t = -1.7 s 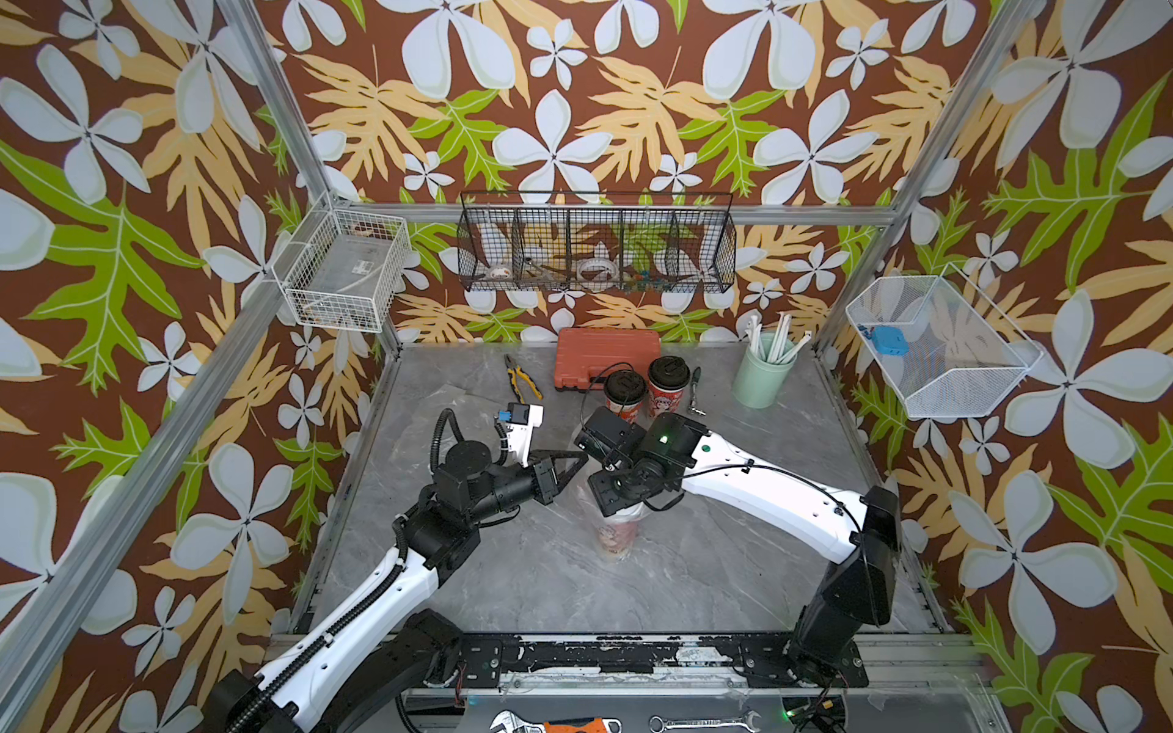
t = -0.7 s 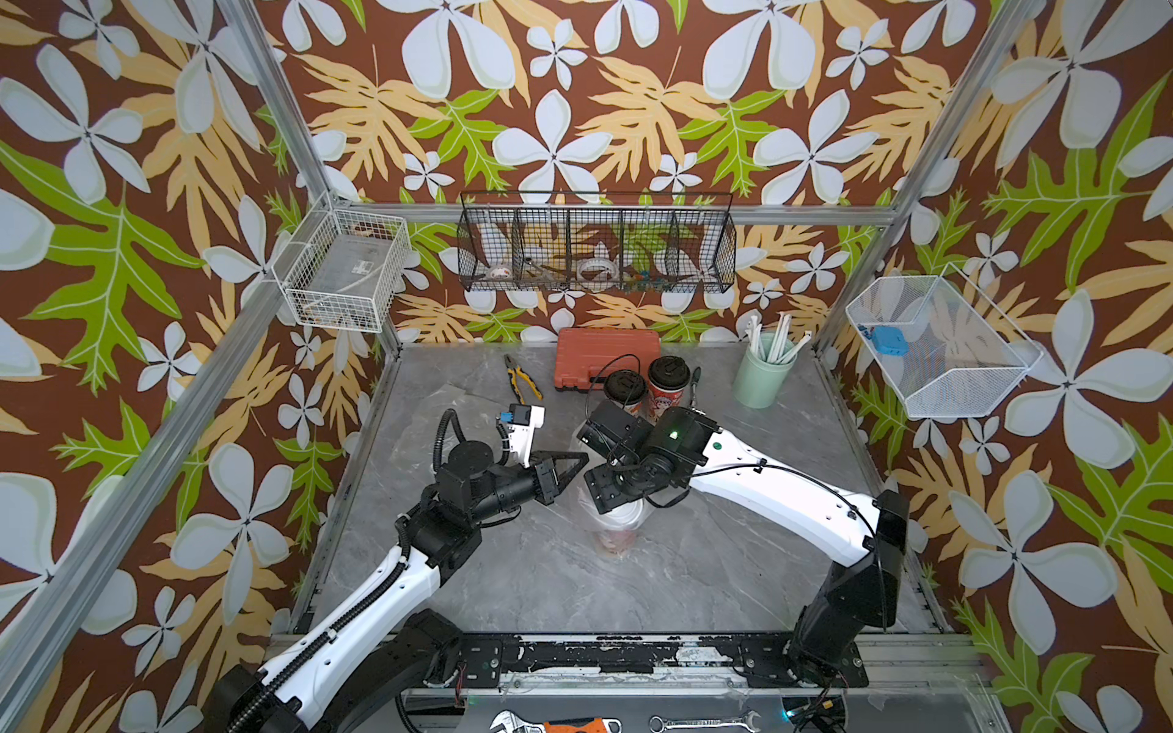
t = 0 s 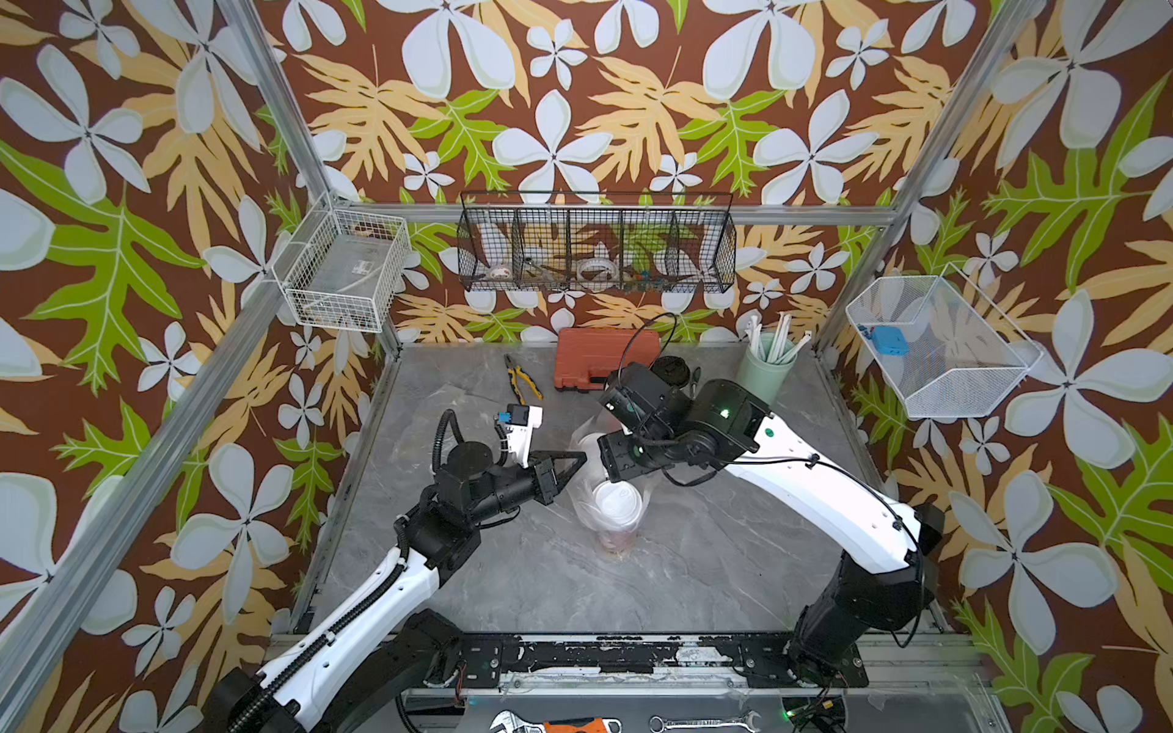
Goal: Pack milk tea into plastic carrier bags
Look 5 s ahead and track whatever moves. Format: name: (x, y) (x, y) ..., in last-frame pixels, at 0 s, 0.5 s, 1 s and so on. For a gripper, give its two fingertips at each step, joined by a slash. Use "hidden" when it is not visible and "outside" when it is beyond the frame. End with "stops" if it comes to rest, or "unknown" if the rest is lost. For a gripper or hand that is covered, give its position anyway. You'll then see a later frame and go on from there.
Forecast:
white wrapped straw: (770, 354) hidden hidden (770, 354) (770, 354) (771, 351) (779, 335) (745, 347) (700, 367) (655, 395) (617, 442)
robot's right gripper: (604, 460)/(640, 449) (676, 389)/(709, 386) (741, 354)/(769, 357) (750, 311)/(770, 313) (748, 311)/(762, 312) (753, 311)/(760, 311) (778, 291)/(779, 291) (814, 258)/(815, 258) (751, 271)/(752, 272) (653, 321)/(654, 321) (616, 377)/(616, 377)

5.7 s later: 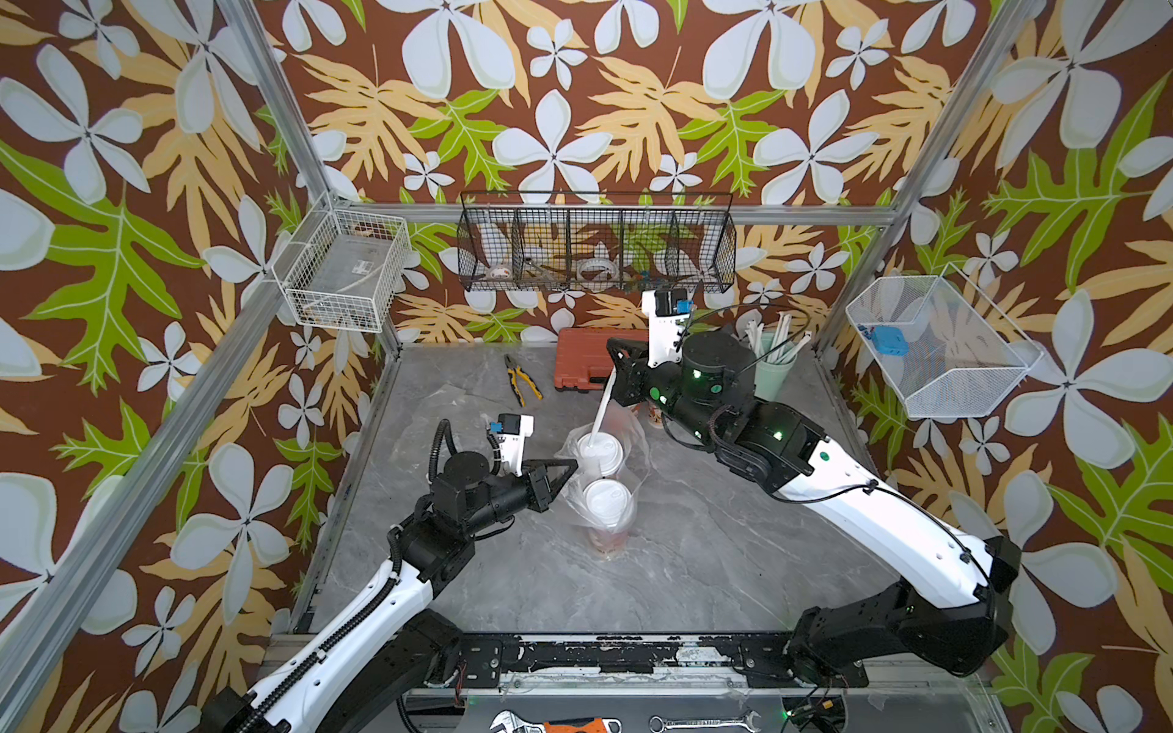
white wrapped straw: (599, 418) (592, 427) (588, 438) (586, 467) (585, 490) (585, 498) stops
robot's right gripper: (608, 343)/(609, 343) (601, 354)/(602, 354) (597, 360)/(597, 360) (583, 394)/(584, 394) (576, 437)/(576, 436) (566, 416)/(587, 408) (646, 349)/(668, 347) (760, 324)/(779, 328) (758, 328)/(775, 331) (754, 327)/(768, 330) (760, 331)/(761, 331)

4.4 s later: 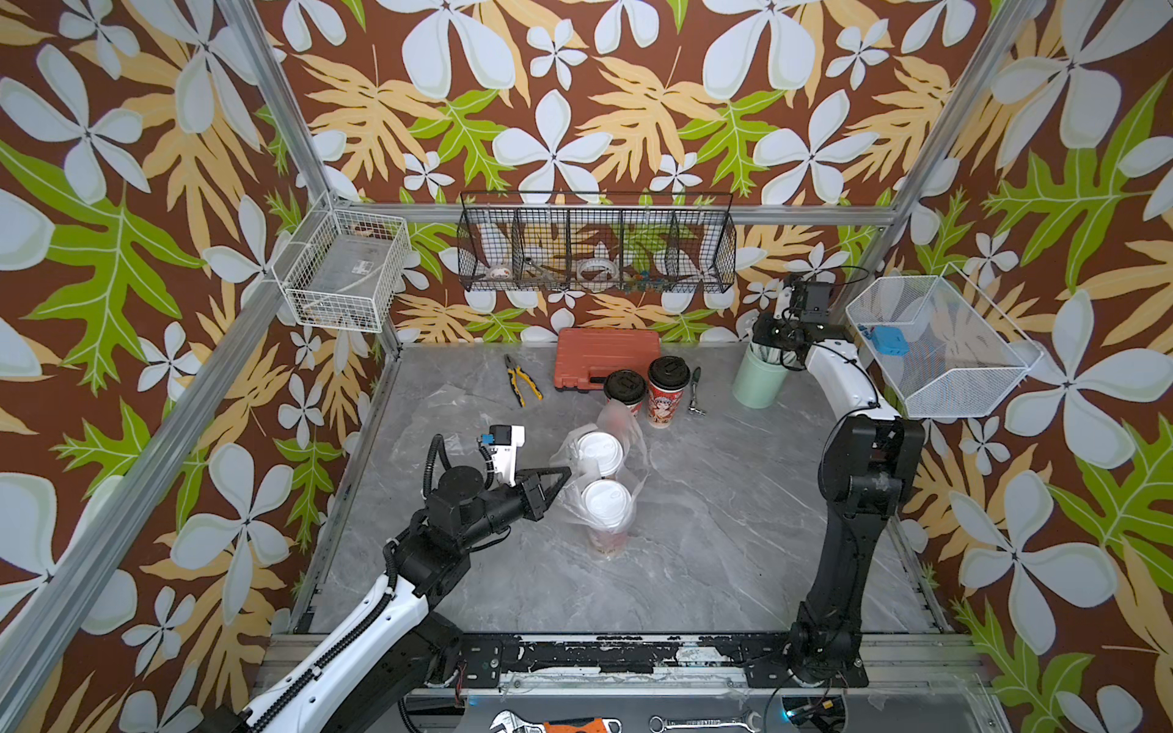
white wrapped straw: (764, 356) (764, 356) (770, 346) (775, 324) (743, 325) (676, 375) (632, 438) (619, 455) (614, 465) (610, 490) (610, 522)
robot's right gripper: (754, 326)/(769, 329) (759, 331)/(762, 332) (779, 321)/(780, 321) (821, 291)/(822, 291) (769, 297)/(770, 297) (692, 353)/(693, 353) (655, 408)/(655, 408) (633, 418)/(634, 418) (628, 432)/(628, 432) (619, 455)/(619, 454) (615, 497)/(616, 496)

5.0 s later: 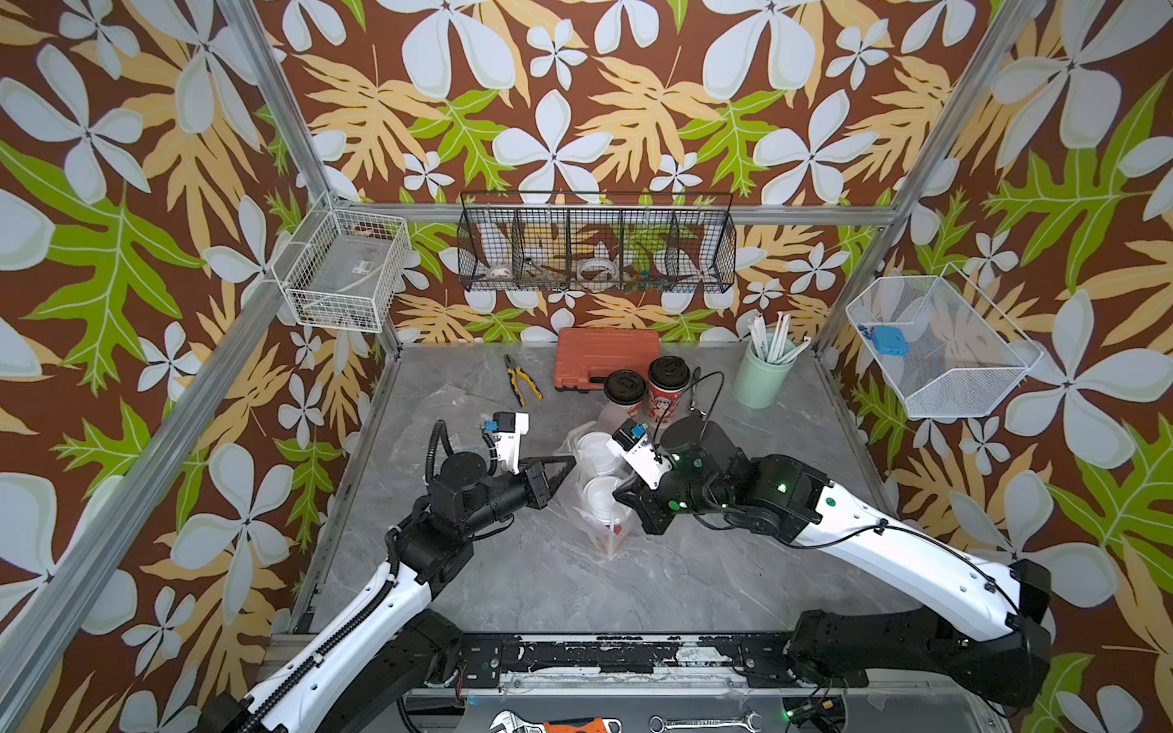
clear plastic carrier bag: (601, 482) (599, 484) (600, 481) (601, 478) (603, 478) (604, 478) (605, 478) (603, 477) (596, 474) (591, 455) (586, 435)
white-lidded milk tea cup: (607, 513) (607, 511) (608, 511) (609, 511) (609, 511) (610, 511) (610, 511) (605, 510) (584, 509) (582, 489) (580, 468)
white-lidded milk tea cup: (599, 469) (598, 467) (598, 467) (598, 467) (598, 467) (598, 467) (598, 467) (598, 469) (595, 471) (582, 453) (569, 434)
white wrapped straw: (585, 500) (585, 500) (585, 500) (585, 500) (585, 500) (585, 500) (585, 500) (582, 500) (572, 495) (566, 475) (559, 455)
white wrapped straw: (610, 522) (610, 524) (608, 520) (607, 517) (607, 518) (607, 518) (607, 518) (601, 517) (580, 517) (582, 498) (585, 479)
robot's left gripper: (573, 459)/(573, 459) (574, 458)/(574, 458) (575, 458)/(575, 458) (575, 459)/(575, 459) (576, 461)/(576, 461) (576, 461)/(576, 461) (576, 460)/(576, 460) (580, 452)/(580, 452) (590, 437)/(590, 437) (585, 421)/(585, 421) (573, 394)/(574, 394)
robot's right gripper: (615, 497)/(616, 496) (614, 523)/(617, 516) (612, 507)/(623, 490) (603, 507)/(605, 505) (599, 493)/(608, 483) (619, 444)/(641, 439) (621, 454)/(635, 451) (630, 441)/(631, 441) (642, 422)/(643, 421) (655, 416)/(656, 416) (659, 423)/(660, 423)

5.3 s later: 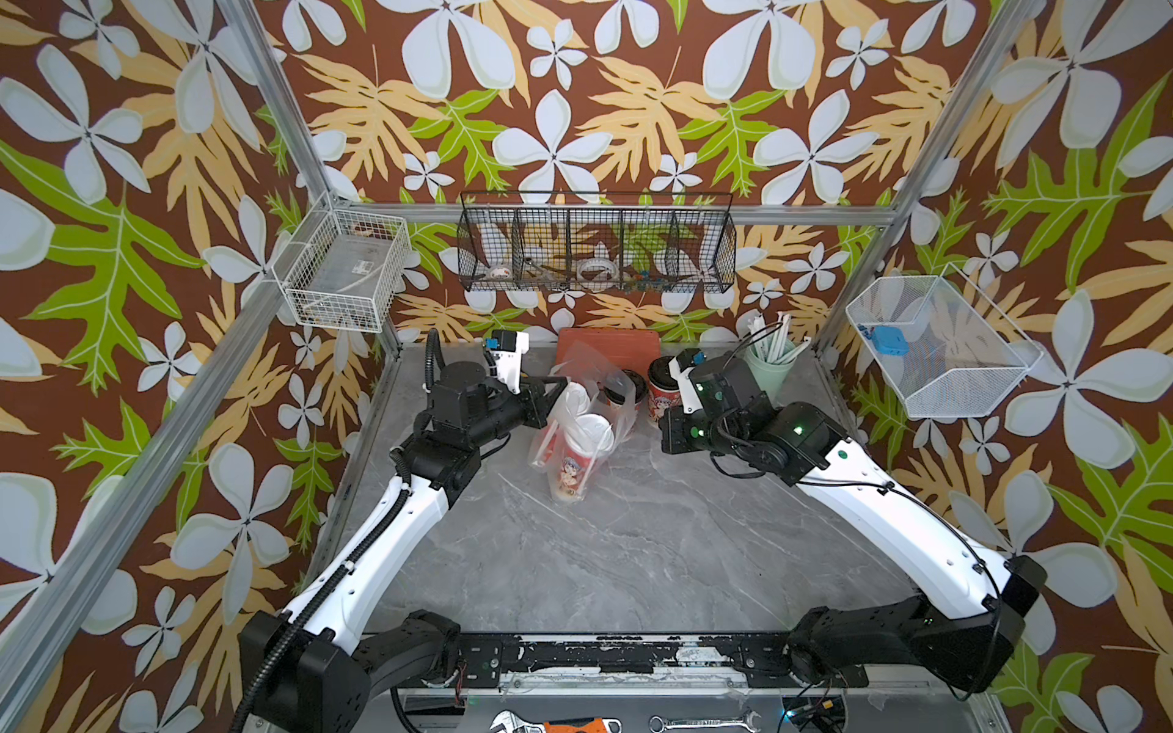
clear plastic carrier bag: (583, 423) (580, 402) (577, 381) (570, 390) (565, 392) stops
white-lidded milk tea cup: (579, 456) (579, 434) (579, 412) (575, 425) stops
white-lidded milk tea cup: (561, 423) (565, 403) (570, 383) stops
white wrapped straw: (555, 443) (555, 422) (555, 401) (555, 414) stops
white wrapped straw: (586, 467) (586, 444) (585, 421) (574, 432) (561, 429) stops
clear plastic carrier bag: (438, 427) (438, 427) (438, 427) (438, 427) (438, 427) (438, 427) (438, 427) (440, 428) (449, 430) (486, 443) (530, 465)
robot's left gripper: (564, 380)/(564, 380) (554, 357)/(554, 357) (563, 339)/(563, 339) (545, 368)/(545, 368) (521, 346)/(538, 343) (482, 365)/(509, 360) (464, 444)/(490, 433) (484, 468)/(509, 460) (493, 461)/(494, 461) (501, 467)/(501, 466) (557, 503)/(557, 502)
robot's right gripper: (659, 424)/(660, 424) (656, 427)/(657, 427) (657, 427)/(659, 427) (658, 427)/(659, 427) (658, 424)/(659, 424) (657, 423)/(674, 421) (664, 429)/(683, 427) (665, 432)/(685, 431) (668, 434)/(687, 432) (654, 444)/(671, 443) (581, 485)/(598, 482)

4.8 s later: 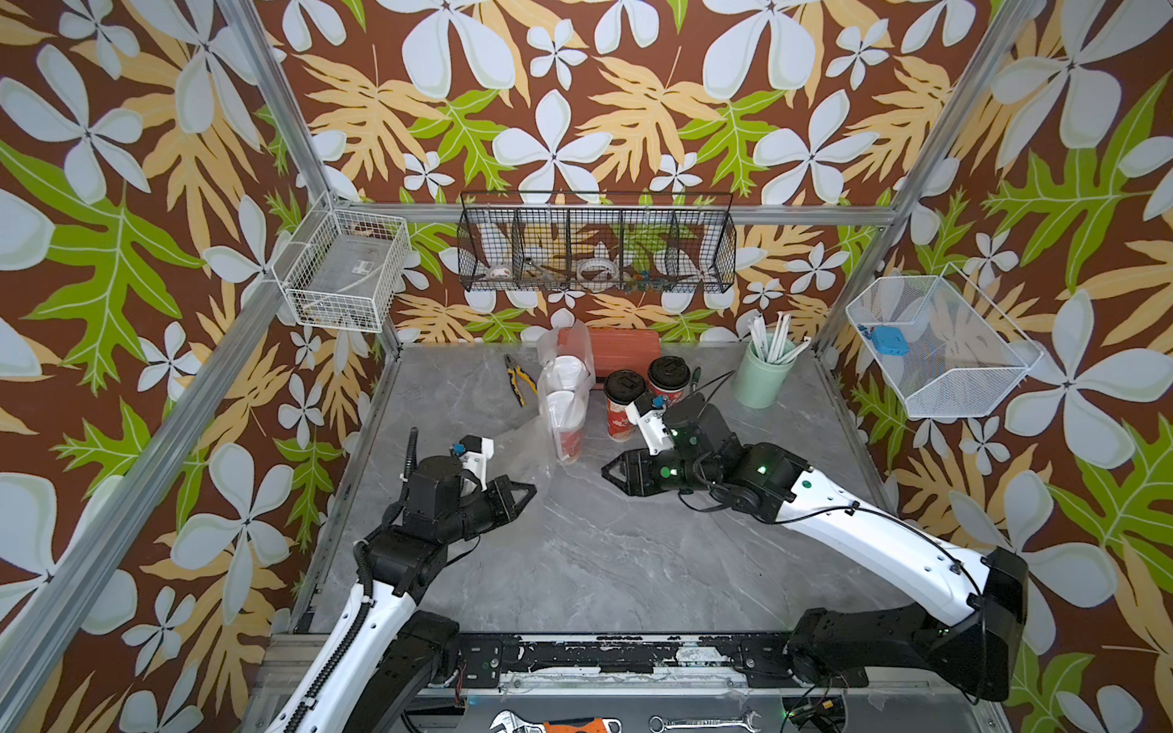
clear plastic carrier bag: (519, 460) (546, 474) (555, 479) (555, 480) (563, 491) (557, 486) (563, 486) (569, 481) (577, 473) (605, 469) (609, 473)
robot's left gripper: (534, 489)/(534, 489) (566, 500)/(566, 500) (566, 498)/(566, 498) (566, 498)/(566, 498) (550, 495)/(555, 493) (548, 491)/(550, 491) (566, 496)/(566, 496) (560, 489)/(560, 489) (558, 483)/(558, 483) (564, 482)/(565, 482) (564, 462)/(591, 462)
robot's right gripper: (603, 472)/(620, 469) (582, 489)/(597, 489) (579, 482)/(587, 482) (570, 489)/(573, 489) (588, 483)/(589, 483) (577, 481)/(591, 480) (548, 496)/(580, 490) (594, 491)/(608, 489) (594, 480)/(596, 480) (651, 484)/(653, 484) (634, 486)/(635, 486)

